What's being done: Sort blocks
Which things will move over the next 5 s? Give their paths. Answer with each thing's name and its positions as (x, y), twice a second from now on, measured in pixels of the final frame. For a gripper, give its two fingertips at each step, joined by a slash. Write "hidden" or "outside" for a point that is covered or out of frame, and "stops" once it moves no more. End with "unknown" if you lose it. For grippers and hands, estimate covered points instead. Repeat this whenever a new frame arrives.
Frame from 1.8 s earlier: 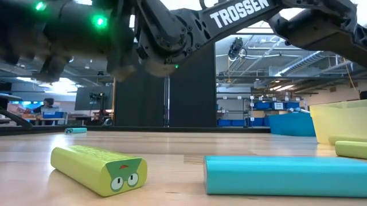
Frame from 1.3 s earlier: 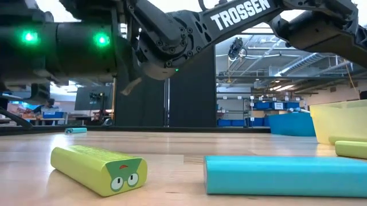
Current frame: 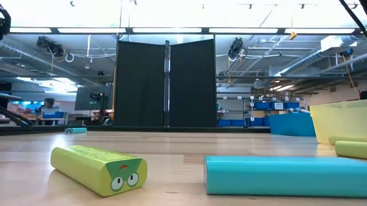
robot's left gripper: outside outside outside outside outside outside outside outside outside (7, 120)/outside outside
robot's right gripper: outside outside outside outside outside outside outside outside/(37, 52) outside outside outside

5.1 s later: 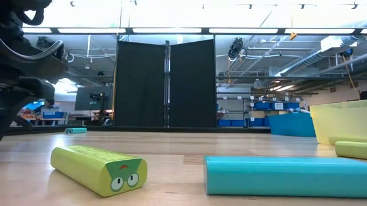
teal block: hidden (1, 141) (39, 126) (167, 89) (253, 73) (288, 82) (279, 83) (271, 84) (266, 85) (274, 81) (283, 77)
robot's left gripper: outside outside (45, 135)/(34, 137) (197, 66)/(200, 64) (257, 65)/(261, 61) (288, 79)/(292, 75) (273, 72)/(277, 68) (265, 77)/(269, 73) (258, 84)/(261, 79) (276, 81)/(281, 77) (297, 87)/(302, 84)

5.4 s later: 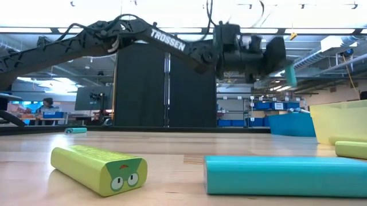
teal block: (290, 74) (282, 70) (275, 65) (268, 60) (261, 60) (263, 60) hidden hidden hidden hidden hidden
robot's left gripper: (290, 62)/(294, 59) (272, 51)/(276, 48) (275, 51)/(279, 48) (268, 52)/(271, 49) (262, 52)/(264, 49) (264, 54)/(266, 51) (264, 53)/(266, 49) (266, 52)/(268, 48) (267, 51)/(269, 47) (266, 50)/(269, 46) (253, 55)/(257, 38)
robot's right gripper: outside outside outside outside (276, 27)/(286, 25) (276, 51)/(286, 50) (266, 66)/(275, 66) (262, 71)/(271, 71) (260, 67)/(266, 67) (263, 67)/(266, 67) (276, 79)/(279, 78)

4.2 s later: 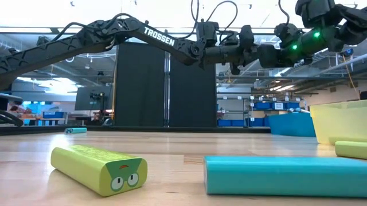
teal block: (290, 176) (290, 176) (290, 176) (290, 176) (290, 176) (290, 176) (290, 176) (290, 176) (283, 161) (248, 84) (240, 39)
robot's left gripper: (267, 51)/(269, 47) (263, 52)/(268, 41) (247, 56)/(248, 41) (234, 60)/(236, 50) (209, 46)/(211, 42) (173, 7)/(175, 3) outside outside outside outside (135, 17)/(135, 10)
robot's right gripper: (263, 67)/(266, 67) (263, 70)/(266, 70) (289, 90)/(293, 90) (283, 97)/(300, 97) (249, 76)/(259, 81) (233, 47)/(231, 60) (254, 23)/(228, 54) (276, 104)/(232, 117) outside/(262, 190) (255, 154)/(249, 145) (234, 43)/(238, 42)

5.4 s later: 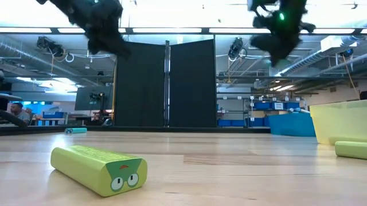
teal block: (280, 62) (299, 91) hidden hidden hidden hidden hidden hidden hidden hidden hidden
robot's left gripper: (129, 58)/(131, 53) (118, 78)/(123, 76) (100, 103)/(107, 103) (76, 112)/(87, 116) (71, 124)/(84, 126) (71, 125)/(84, 127) (70, 127)/(84, 129) (69, 127)/(84, 130) (68, 127)/(81, 131) (69, 128)/(81, 131) (83, 104)/(95, 104)
robot's right gripper: (274, 66)/(279, 64) (295, 93)/(302, 92) (284, 98)/(305, 94) (271, 92)/(291, 90) (260, 86)/(278, 86) (255, 83)/(272, 84) (249, 79)/(265, 81) (244, 75)/(259, 77) (241, 71)/(255, 73) (239, 69)/(253, 71) (235, 65)/(248, 67)

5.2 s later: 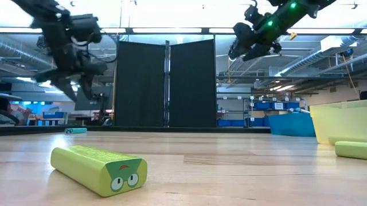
teal block: (76, 130) (76, 130) (76, 130) (77, 130) (80, 130) (83, 130) (140, 107) (204, 90) (246, 84) (258, 69) (259, 68)
robot's left gripper: (77, 102)/(91, 100) (85, 113)/(99, 112) (69, 122)/(87, 126) (64, 133)/(84, 137) (69, 135)/(84, 136) (75, 135)/(81, 136) (136, 111)/(141, 110) (217, 93)/(222, 91) (244, 90)/(248, 88) (253, 75)/(258, 74) (257, 71)/(262, 69)
robot's right gripper: (231, 59)/(243, 62) (225, 50)/(236, 54) (224, 48)/(234, 53) (223, 47)/(233, 52) (223, 47)/(233, 52) (222, 46)/(232, 51) (230, 10)/(238, 19) outside/(262, 0) (268, 36)/(279, 41) (263, 55)/(275, 61) (254, 54)/(265, 62)

